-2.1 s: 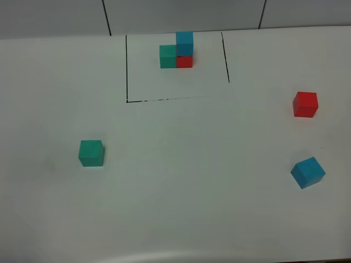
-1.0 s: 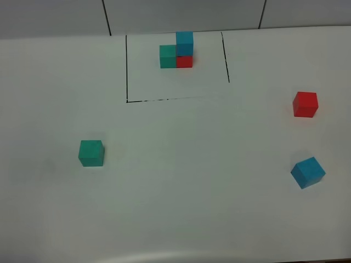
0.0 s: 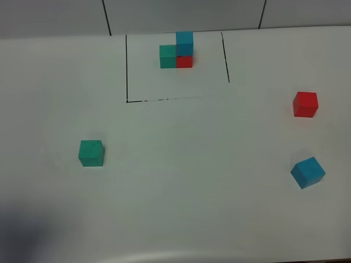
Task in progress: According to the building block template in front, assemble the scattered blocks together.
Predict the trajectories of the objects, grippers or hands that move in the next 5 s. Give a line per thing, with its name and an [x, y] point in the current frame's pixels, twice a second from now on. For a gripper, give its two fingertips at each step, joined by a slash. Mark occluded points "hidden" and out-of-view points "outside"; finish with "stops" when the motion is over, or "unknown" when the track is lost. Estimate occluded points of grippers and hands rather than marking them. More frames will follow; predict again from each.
green cube: [92, 153] [92, 153] [92, 153] [92, 153] [90, 153] [98, 144] hidden hidden hidden [188, 138] [188, 138]
left gripper: outside [12, 155]/[22, 158] [35, 154]/[63, 157] [59, 152]/[104, 156] [72, 159]/[102, 161] [86, 147]/[105, 156] [126, 134]/[138, 147] [170, 128]/[174, 140] [183, 131]/[186, 145] [184, 135]/[186, 150] [184, 135]/[186, 150]

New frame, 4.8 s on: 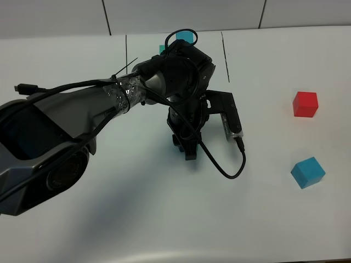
left gripper: [184, 135]/[186, 150] [182, 132]/[185, 148] [166, 109]/[177, 128] [150, 86]/[168, 109] [58, 81]/[74, 101] outside outside outside outside outside outside

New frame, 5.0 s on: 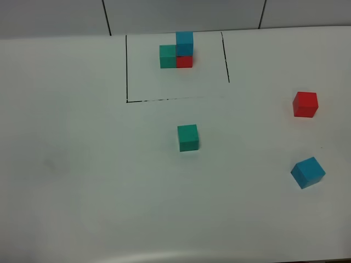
red cube: [305, 104] [305, 104] [305, 104] [305, 104] [305, 104] [304, 105] [271, 115] [238, 127] [220, 132] [209, 134] [209, 135]
right gripper: outside outside [341, 122]/[350, 107] [288, 99]/[331, 96] [284, 109]/[326, 107] [293, 109]/[317, 108] [267, 121]/[279, 114] [239, 134]/[239, 120] [223, 140]/[221, 124] [212, 142]/[210, 126] [211, 144]/[209, 128]

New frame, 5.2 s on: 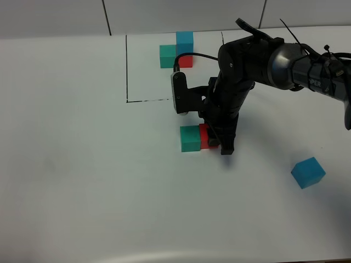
blue cube: [308, 173] [308, 173] [308, 173] [308, 173] [308, 173] [308, 173] [307, 173] [283, 155] [252, 129] [218, 119] [215, 122]
right gripper: [212, 144]/[210, 128] [212, 145]/[210, 128] [230, 144]/[230, 116] [271, 138]/[292, 122] [279, 148]/[314, 158] [287, 154]/[324, 178] [294, 161]/[320, 182] [271, 148]/[294, 157] [240, 128]/[263, 124] [204, 120]/[228, 110] [202, 123]/[225, 113]

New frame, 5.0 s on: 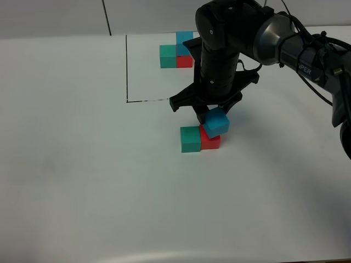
blue cube: [215, 122] [212, 126] stops
right gripper: [202, 123]/[225, 113] [199, 125]/[222, 120] [195, 125]/[219, 122] [196, 125]/[219, 122] [196, 125]/[219, 122] [195, 125]/[220, 122] [192, 119]/[227, 115] [210, 98]/[259, 89] [281, 82]/[328, 72] outside outside

